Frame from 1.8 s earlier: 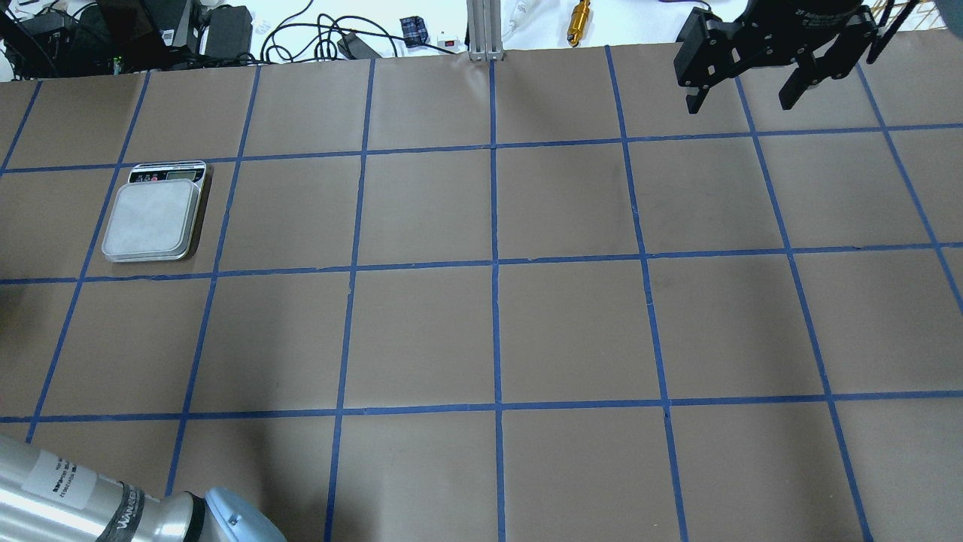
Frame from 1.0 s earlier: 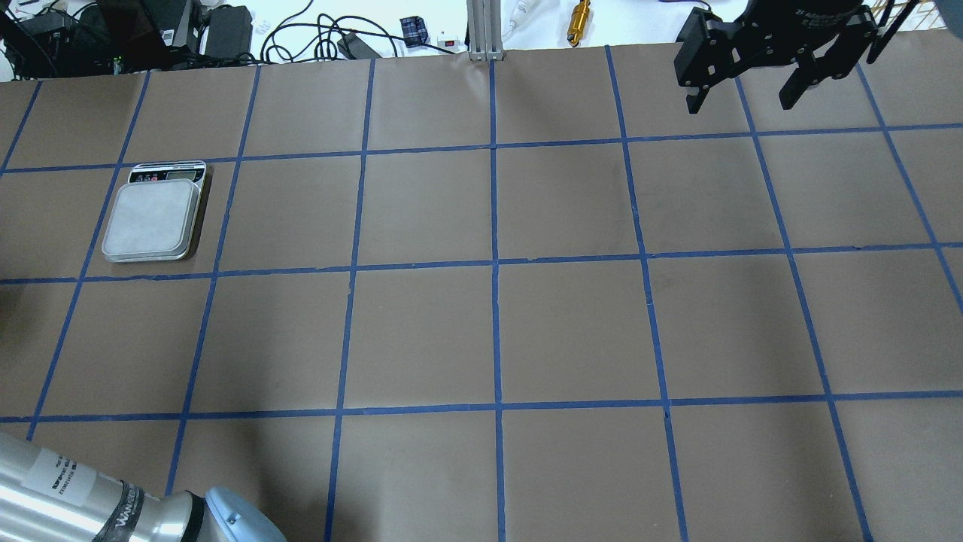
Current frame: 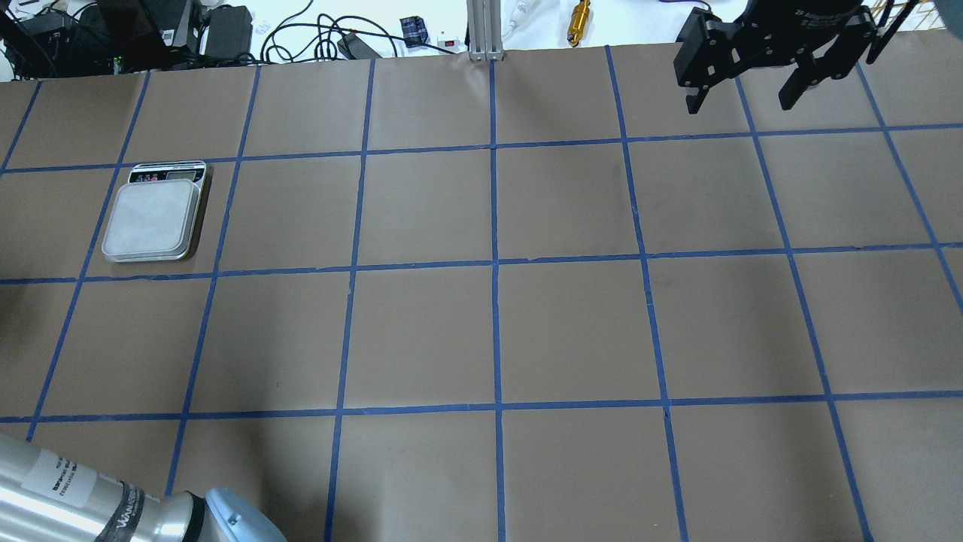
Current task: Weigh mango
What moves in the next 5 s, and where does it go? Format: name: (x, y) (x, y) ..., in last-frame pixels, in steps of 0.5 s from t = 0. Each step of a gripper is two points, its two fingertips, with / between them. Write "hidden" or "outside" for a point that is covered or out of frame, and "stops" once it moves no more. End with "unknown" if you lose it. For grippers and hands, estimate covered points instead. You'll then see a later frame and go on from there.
red-yellow mango: hidden hidden (24, 214) (68, 205) (113, 196) (130, 196) (137, 199) stops
left gripper: outside outside (25, 191)/(22, 235) (70, 184)/(67, 227) (114, 178)/(113, 220) (132, 178)/(133, 220) (137, 179)/(140, 222) (141, 176)/(138, 227) outside outside outside

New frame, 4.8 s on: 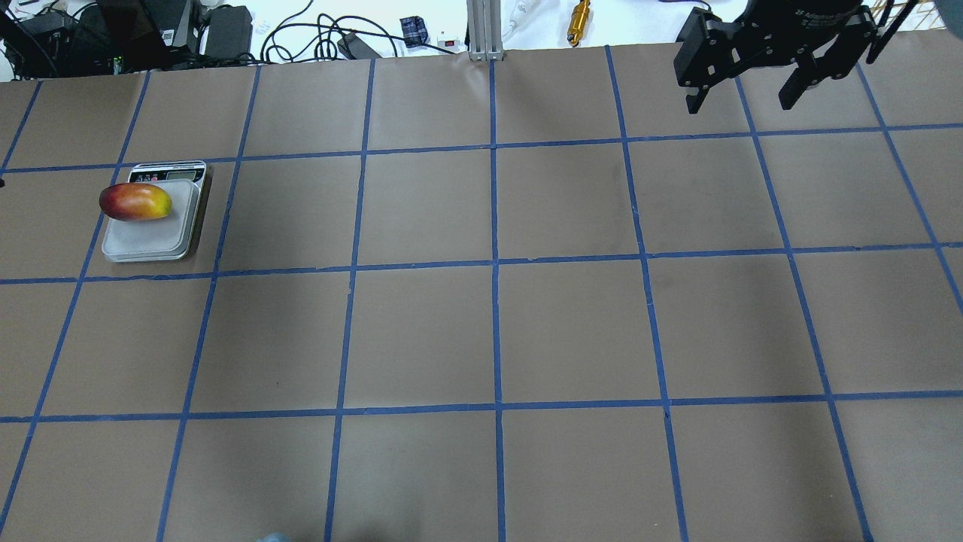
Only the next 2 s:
left gripper: outside outside outside (203, 184)/(286, 193) (208, 162)/(293, 168)

